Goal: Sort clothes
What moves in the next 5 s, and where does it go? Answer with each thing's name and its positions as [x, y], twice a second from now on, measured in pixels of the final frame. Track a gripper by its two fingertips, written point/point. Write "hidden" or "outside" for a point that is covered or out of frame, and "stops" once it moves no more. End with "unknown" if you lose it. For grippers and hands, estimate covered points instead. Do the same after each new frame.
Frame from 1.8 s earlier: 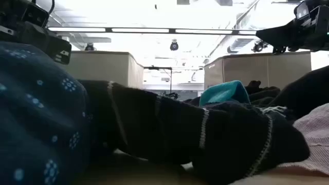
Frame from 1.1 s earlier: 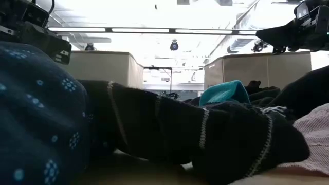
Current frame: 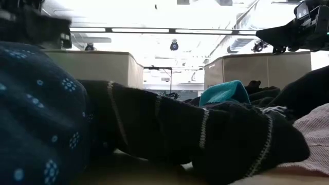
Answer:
black sock: hidden hidden hidden hidden hidden hidden [104, 33] [99, 24] hidden hidden hidden
robot's left gripper: [70, 16]/[70, 16] outside [120, 32]/[120, 32] [72, 91]/[72, 91] [70, 111]/[72, 111] [90, 72]/[90, 72] [104, 2]/[104, 2] [99, 13]/[104, 14] outside [83, 61]/[51, 51] [82, 119]/[71, 119]

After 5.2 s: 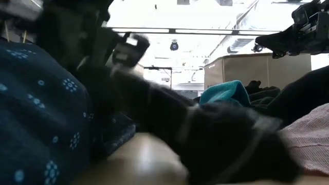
black sock with thin white stripes: [194, 125] [138, 16] hidden hidden hidden hidden hidden hidden hidden hidden hidden
teal sock: [224, 102] [224, 102] [224, 102] [224, 102] [224, 102] [224, 102] [224, 102] [222, 105] [219, 109] [212, 86] [210, 38]
robot's left gripper: [98, 83]/[97, 83] [120, 5]/[120, 5] [86, 30]/[88, 32] [106, 30]/[108, 28] [135, 14]/[134, 7] [137, 24]/[136, 16] [137, 24]/[136, 18] [136, 27]/[136, 21] stops
robot's right gripper: [255, 42]/[255, 42] [255, 42]/[255, 42] [255, 42]/[255, 42] [255, 42]/[255, 42] [255, 42]/[255, 42] [258, 17]/[258, 17] outside [224, 11]/[223, 12] [231, 79]/[219, 86] [212, 108]/[211, 108] [215, 23]/[215, 23]

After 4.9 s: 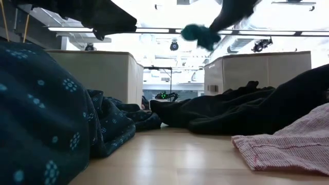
teal sock: [201, 36] [244, 45] hidden hidden hidden hidden hidden hidden hidden hidden hidden
robot's right gripper: [208, 33]/[208, 33] [248, 44]/[248, 44] [249, 67]/[255, 65] [218, 28]/[221, 32] [288, 30]/[281, 45] outside [318, 110]/[320, 109] [316, 108]/[316, 108] [272, 63]/[272, 63] [326, 118]/outside [313, 113]/[320, 110]

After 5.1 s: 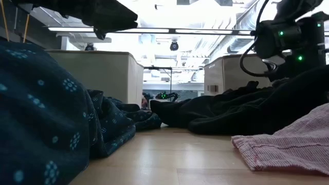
white cloth with tags: hidden hidden [245, 60] [216, 66] [181, 74] [145, 82] [146, 84] [147, 86] [135, 53] [124, 21] [102, 41]
robot's left gripper: [137, 24]/[136, 18] [137, 24]/[136, 18] [137, 24]/[137, 18] [138, 12]/[136, 9] outside outside [136, 46]/[133, 41] [147, 71]/[144, 66] [150, 56]/[150, 56] outside [111, 18]/[111, 18]
robot's right gripper: [311, 118]/[318, 115] [294, 113]/[294, 112] [244, 54]/[244, 54] [195, 22]/[195, 22] [168, 7]/[168, 7] [142, 52]/[142, 52] [146, 60]/[146, 60] [145, 58]/[145, 58] [168, 44]/[169, 46] [192, 42]/[194, 43] [191, 57]/[193, 56]

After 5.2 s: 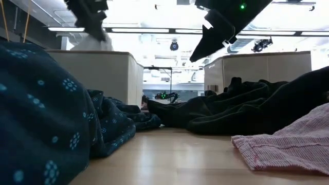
white cloth with tags: [94, 49] [90, 53] [88, 49] [113, 21] [129, 12] [136, 16] [148, 17] [199, 27] [238, 43] [245, 50] [242, 45]
robot's left gripper: [104, 44]/[104, 44] [97, 60]/[98, 60] [100, 55]/[101, 55] [114, 8]/[114, 8] outside outside [144, 6]/[144, 3] [118, 27]/[121, 25] [117, 29]/[119, 27] [108, 36]/[110, 35] [99, 58]/[99, 60]
robot's right gripper: [191, 60]/[193, 60] [189, 58]/[191, 58] [188, 56]/[190, 56] [175, 45]/[177, 46] outside outside [147, 20]/[148, 20] [214, 5]/[215, 5] [248, 51]/[249, 50] [244, 54]/[247, 53] [240, 51]/[243, 51]

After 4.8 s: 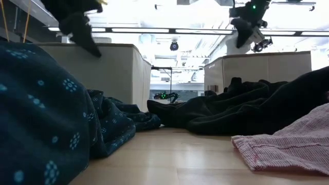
large black garment: [248, 104] [248, 104] [248, 105] [248, 105] [243, 106] [233, 108] [228, 108] [223, 109] [217, 109] [208, 86] [203, 74]
beige fabric bin: [93, 81] [91, 81] [91, 81] [91, 81] [91, 81] [91, 81] [84, 77] [78, 77] [72, 78] stops
robot's left gripper: [100, 55]/[100, 56] [99, 58]/[99, 59] [104, 55]/[104, 56] [116, 40]/[117, 39] [118, 27]/[117, 25] [112, 33]/[111, 34] [91, 67]/[88, 68] [84, 70]/[81, 69] [99, 62]/[100, 63] [125, 2]/outside outside
robot's right gripper: [239, 49]/[242, 48] [243, 59]/[249, 58] [230, 39]/[233, 41] [235, 29]/[228, 32] [249, 120]/[244, 117] [230, 126]/[229, 124] [224, 121]/[223, 120] [222, 120]/[221, 119] [211, 110]/[211, 109] [189, 35]/[189, 35] outside

